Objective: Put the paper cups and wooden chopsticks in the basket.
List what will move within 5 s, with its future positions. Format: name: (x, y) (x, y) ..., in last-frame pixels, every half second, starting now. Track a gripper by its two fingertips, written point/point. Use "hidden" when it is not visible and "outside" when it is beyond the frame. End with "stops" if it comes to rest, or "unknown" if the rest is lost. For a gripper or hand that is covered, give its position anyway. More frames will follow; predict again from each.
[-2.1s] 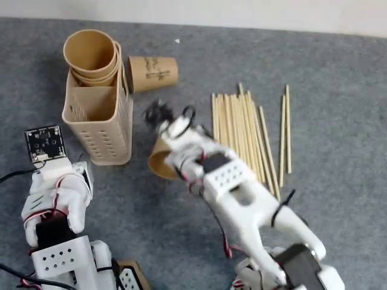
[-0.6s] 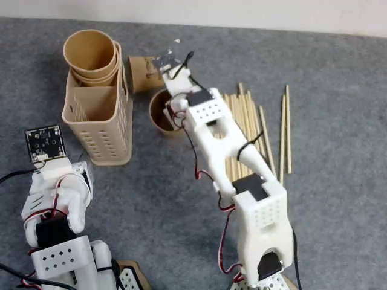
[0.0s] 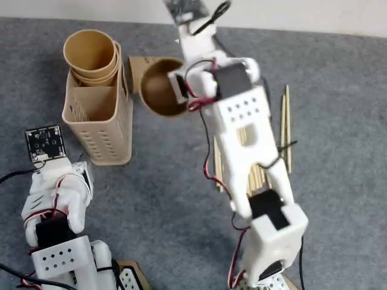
brown paper cup: (166, 88) (120, 65) (101, 64) (96, 57) (96, 54) (97, 52) (99, 52) (93, 49) (87, 46) (89, 48) (91, 49)
left gripper: (70, 158)/(80, 157) (74, 158)/(83, 156) (74, 158)/(83, 156) (74, 158)/(83, 156) (74, 158)/(83, 156) (74, 158)/(83, 156) (66, 155)/(79, 152) (47, 145)/(69, 140) (27, 136)/(59, 129) (40, 126)/(67, 122) (53, 117)/(75, 115)
right gripper: (177, 88)/(184, 84) (131, 47)/(139, 42) (112, 46)/(120, 41) (106, 39)/(114, 35) (107, 36)/(114, 32) (108, 39)/(117, 34) (127, 53)/(139, 46) (162, 67)/(180, 57) (197, 81)/(221, 68) (206, 118)/(226, 107) (216, 155)/(231, 147)

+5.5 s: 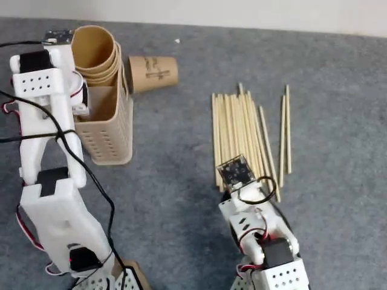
brown paper cup: (93, 51) (117, 61) (144, 78) (152, 84) (153, 80) (147, 75) (136, 81) (129, 85) (130, 88) stops
stack of paper cups: (96, 62) (118, 73) (143, 92) (150, 97) (150, 95) (147, 91) (139, 96) (133, 98) stops
beige plastic basket: (100, 108) (117, 119) (135, 136) (139, 140) (139, 138) (135, 135) (130, 137) (128, 138) stops
left gripper: (67, 108)/(83, 108) (92, 118)/(102, 118) (111, 133)/(120, 134) (111, 128)/(130, 131) (108, 115)/(134, 119) (104, 106)/(131, 111) (89, 106)/(120, 110) (74, 100)/(111, 103) (87, 95)/(119, 98) (89, 78)/(121, 79) (69, 69)/(107, 66)

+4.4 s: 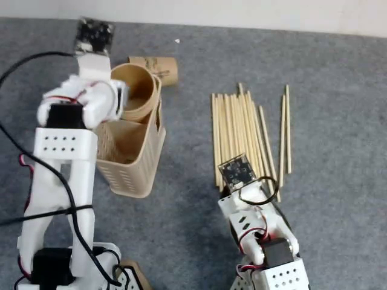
brown paper cup: (131, 89) (130, 90) (129, 90) (127, 90) (115, 90) (100, 89) (104, 88) (121, 87) (121, 87) (125, 87) (137, 82)
stack of paper cups: (133, 98) (132, 98) (132, 98) (130, 98) (119, 98) (106, 96) (109, 95) (124, 95) (123, 95) (127, 94) (138, 90)
beige plastic basket: (128, 138) (128, 138) (128, 138) (127, 138) (122, 137) (115, 136) (115, 135) (123, 135) (123, 135) (126, 135) (133, 129)
left gripper: (97, 92)/(125, 94) (70, 63)/(109, 60) (66, 95)/(103, 94) (65, 137)/(100, 137) (51, 145)/(80, 140) (42, 148)/(66, 140) (61, 142)/(85, 136) (86, 117)/(117, 117) (71, 104)/(107, 106) (78, 123)/(105, 125) (106, 135)/(117, 136)
right gripper: (225, 188)/(236, 184) (225, 188)/(236, 184) (225, 188)/(236, 184) (233, 185)/(245, 181) (254, 178)/(269, 174) (267, 167)/(286, 163) (263, 166)/(285, 161) (256, 185)/(276, 180) (252, 198)/(272, 192) (250, 199)/(270, 194) (248, 199)/(268, 194)

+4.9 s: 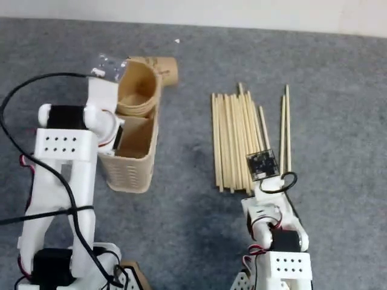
brown paper cup: (133, 86) (155, 65) (170, 40) (166, 46) (161, 51) (157, 56) stops
stack of paper cups: (134, 94) (154, 74) (169, 49) (165, 54) (162, 59) (158, 65) stops
beige plastic basket: (130, 133) (146, 114) (167, 92) (164, 96) (161, 101) (157, 105) stops
wooden chopstick: (288, 129) (288, 129) (288, 129) (288, 129) (288, 129) (288, 129) (288, 129) (288, 129) (288, 129) (283, 129) (278, 129)
left gripper: (102, 139)/(114, 140) (122, 120)/(131, 121) (143, 98)/(152, 100) (112, 111)/(127, 113) (82, 124)/(102, 125) (51, 137)/(77, 138) (68, 147)/(89, 148) (85, 157)/(101, 158) (103, 167)/(112, 168) stops
right gripper: (248, 199)/(268, 194) (248, 199)/(268, 194) (246, 200)/(265, 195) (246, 200)/(266, 195) (246, 200)/(266, 195) (247, 201)/(267, 195) (256, 183)/(275, 177) (265, 166)/(284, 160) (274, 148)/(293, 143) (274, 147)/(288, 142) (273, 146)/(284, 142)

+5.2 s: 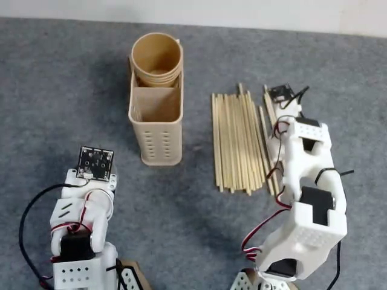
wooden chopstick: (276, 129) (288, 69) (197, 53) (152, 52) (149, 60) (149, 83) (146, 103) stops
wooden chopstick: (275, 139) (285, 83) (197, 64) (153, 60) (151, 66) (151, 86) (148, 104) stops
wooden chopstick: (256, 137) (256, 137) (256, 137) (256, 137) (256, 137) hidden hidden (256, 137) (255, 135) (253, 130) (254, 129)
right gripper: (273, 146)/(282, 142) (279, 103)/(288, 101) (190, 66)/(202, 64) (148, 64)/(160, 61) (151, 85)/(163, 82) (182, 89)/(200, 85) (230, 106)/(251, 100) (259, 145)/(278, 136) (257, 155)/(273, 147) (260, 154)/(272, 148) (256, 154)/(270, 147)

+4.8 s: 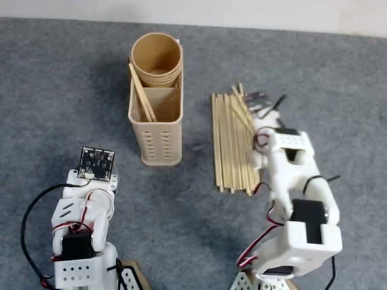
wooden chopstick: (261, 143) (259, 144) (268, 143) (270, 143) (273, 143) (269, 110) (213, 52) (169, 52) (174, 95) (147, 120) (148, 109)
wooden chopstick: (254, 129) (255, 129) (266, 128) (270, 127) (271, 126) (268, 96) (211, 37) (168, 39) (178, 82) (178, 97) (177, 99)
right gripper: (258, 153)/(270, 147) (253, 154)/(270, 146) (262, 151)/(276, 144) (268, 144)/(280, 137) (270, 139)/(280, 134) (263, 107)/(273, 104) (204, 48)/(217, 45) (159, 34)/(174, 31) (164, 74)/(183, 66) (190, 90)/(211, 81) (253, 125)/(273, 117)

